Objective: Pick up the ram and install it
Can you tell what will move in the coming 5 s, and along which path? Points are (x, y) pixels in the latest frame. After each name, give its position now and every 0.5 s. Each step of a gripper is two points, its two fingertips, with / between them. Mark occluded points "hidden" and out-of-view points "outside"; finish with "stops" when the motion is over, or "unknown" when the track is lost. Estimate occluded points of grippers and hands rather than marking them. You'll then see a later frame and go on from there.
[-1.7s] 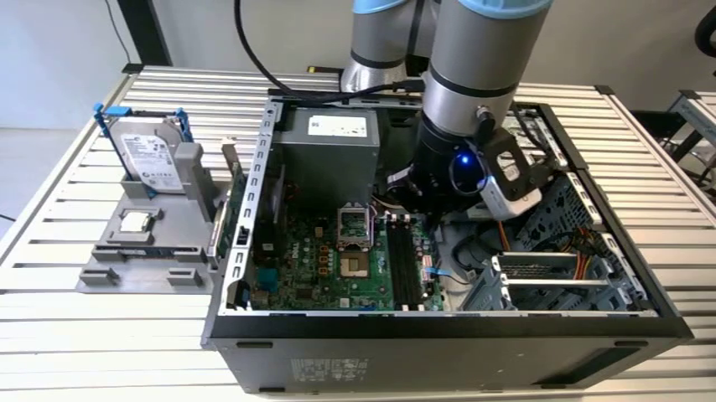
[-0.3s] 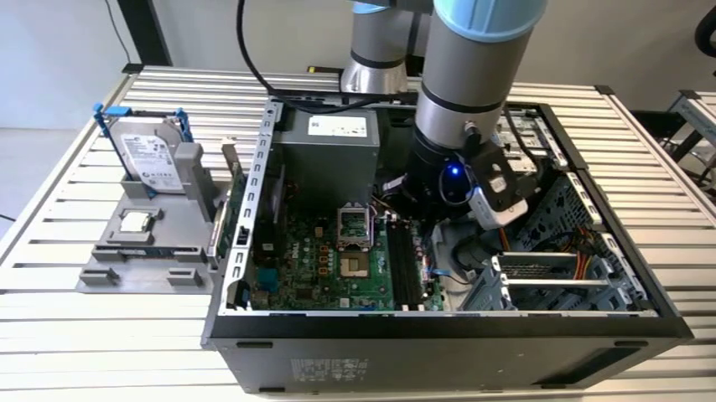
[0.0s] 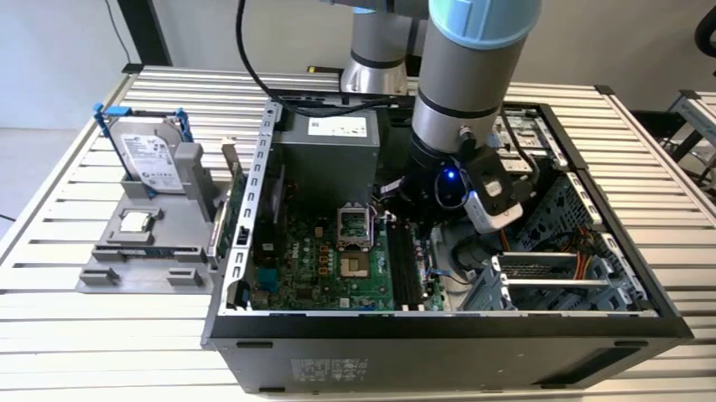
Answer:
RAM stick: (421, 242) (417, 246) (415, 249) (416, 254) stops
gripper: (422, 234)/(422, 234) (417, 239)/(417, 239) (417, 246)/(417, 246) (418, 250)/(418, 250) stops

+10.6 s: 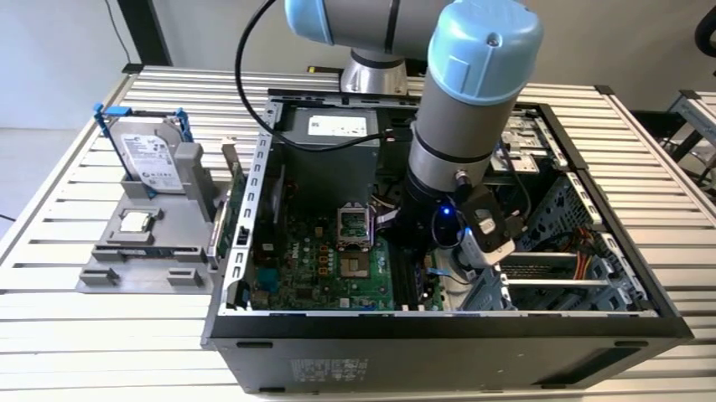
gripper: (416, 259)/(416, 259) (416, 259)/(416, 259) (416, 260)/(416, 260) (415, 261)/(415, 261) (415, 261)/(415, 261) (446, 255)/(386, 256) (449, 249)/(387, 250) (454, 239)/(390, 240) (459, 229)/(392, 230) (464, 218)/(395, 218) (466, 213)/(396, 213)

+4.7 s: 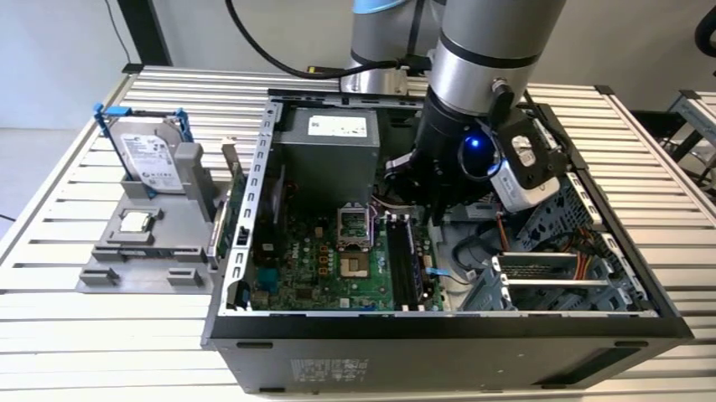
gripper: (466, 214)/(396, 214) (466, 213)/(396, 213) (467, 212)/(396, 213) (430, 219)/(430, 219) stops

